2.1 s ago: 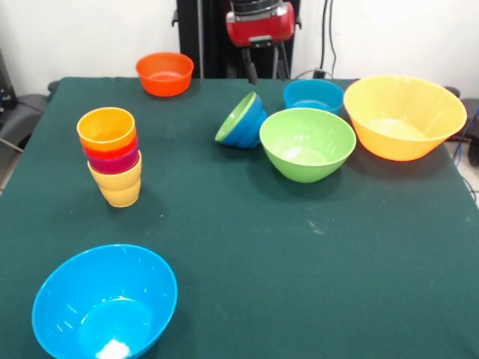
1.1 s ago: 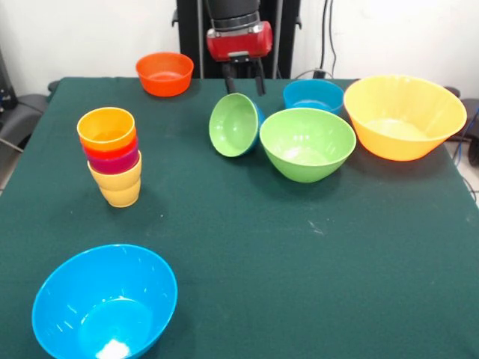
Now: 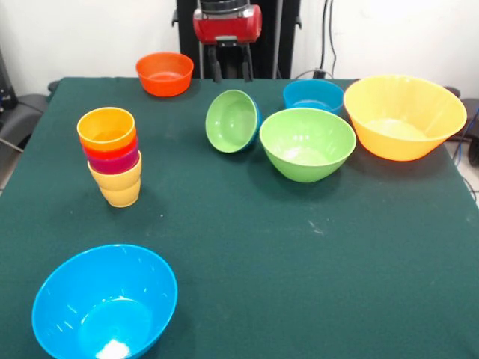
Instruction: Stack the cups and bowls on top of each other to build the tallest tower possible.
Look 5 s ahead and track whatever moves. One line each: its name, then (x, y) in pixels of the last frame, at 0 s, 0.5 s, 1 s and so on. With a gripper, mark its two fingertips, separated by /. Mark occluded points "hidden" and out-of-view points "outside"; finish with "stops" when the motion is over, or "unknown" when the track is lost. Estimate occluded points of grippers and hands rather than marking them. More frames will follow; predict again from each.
nested small green and blue bowls: (234, 121) (232, 119) (231, 118) (231, 117) (228, 113) (217, 104) (201, 98) (167, 74) (158, 53) (156, 28) (146, 12)
gripper: (248, 81)/(225, 82) (241, 72)/(217, 72) (255, 81)/(232, 81) (268, 98)/(245, 100) (260, 112)/(238, 114) (243, 107)/(238, 107) (234, 105)/(232, 105) (196, 85)/(195, 85) (188, 70)/(187, 70) (190, 44)/(189, 43) (176, 25)/(176, 24)

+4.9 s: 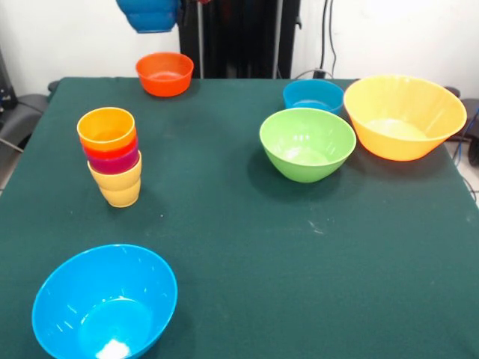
nested small green and blue bowls: (148, 9) (138, 26) (123, 32) (108, 33) (100, 54) (98, 74) (98, 87) (94, 101) (94, 107) (99, 101) (102, 100)
gripper: (177, 25)/(177, 24) (166, 41)/(165, 41) (154, 48)/(153, 48) (139, 46)/(138, 45) (133, 73)/(132, 72) (135, 92)/(135, 92) (137, 104)/(136, 104) (131, 122)/(130, 121) (133, 126)/(132, 125) (137, 117)/(136, 116) (140, 115)/(139, 115)

